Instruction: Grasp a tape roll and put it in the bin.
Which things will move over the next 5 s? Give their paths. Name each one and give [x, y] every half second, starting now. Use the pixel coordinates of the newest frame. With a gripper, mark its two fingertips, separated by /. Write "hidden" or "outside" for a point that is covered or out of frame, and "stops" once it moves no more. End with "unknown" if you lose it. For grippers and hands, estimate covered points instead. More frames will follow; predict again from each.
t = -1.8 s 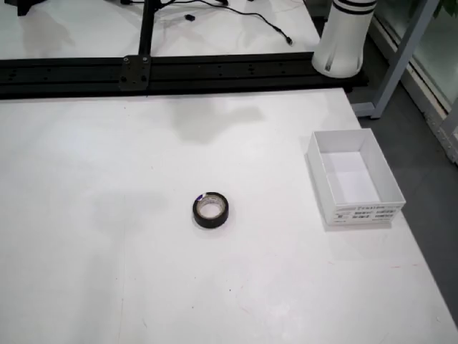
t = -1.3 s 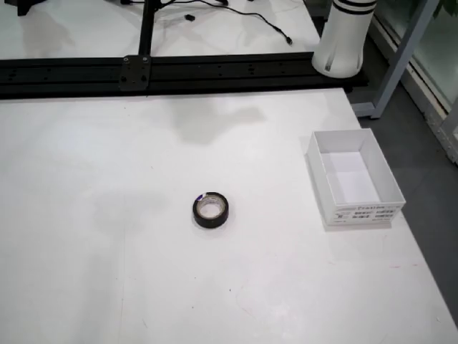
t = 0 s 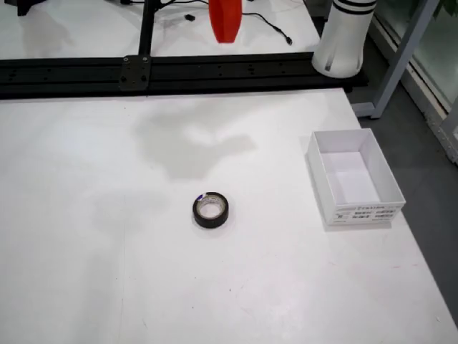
black tape roll: [210, 210] [210, 210] [210, 210] [210, 210] [210, 210] [211, 210] [212, 213] [213, 215] [210, 212] [209, 197] [260, 148]
red robot gripper: [225, 41]/[226, 42] [217, 82]/[222, 86] [209, 124]/[218, 130] [200, 155]/[208, 162] [201, 172]/[208, 181] [201, 183]/[208, 191] [203, 193]/[209, 199] [205, 203]/[209, 206] [203, 202]/[207, 206] [203, 189]/[206, 192] [248, 141]/[252, 145]

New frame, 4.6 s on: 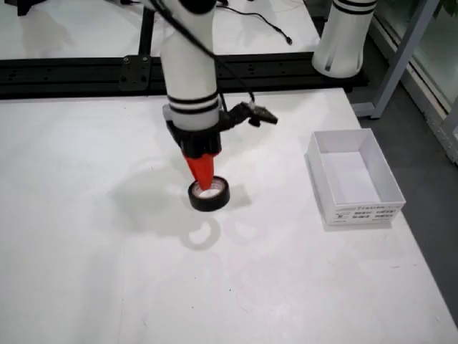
black tape roll: [209, 193] [273, 136] [312, 116] [335, 120] [354, 128] [363, 149] [342, 168] [336, 172] stops
red robot gripper: [203, 186]/[205, 189] [259, 130]/[264, 134] [294, 111]/[301, 114] [316, 118]/[323, 119] [335, 127]/[342, 126] [343, 147]/[350, 146] [333, 152]/[349, 154] [339, 146]/[346, 147] [338, 111]/[340, 111] [308, 56]/[311, 56] [258, 1]/[260, 2]

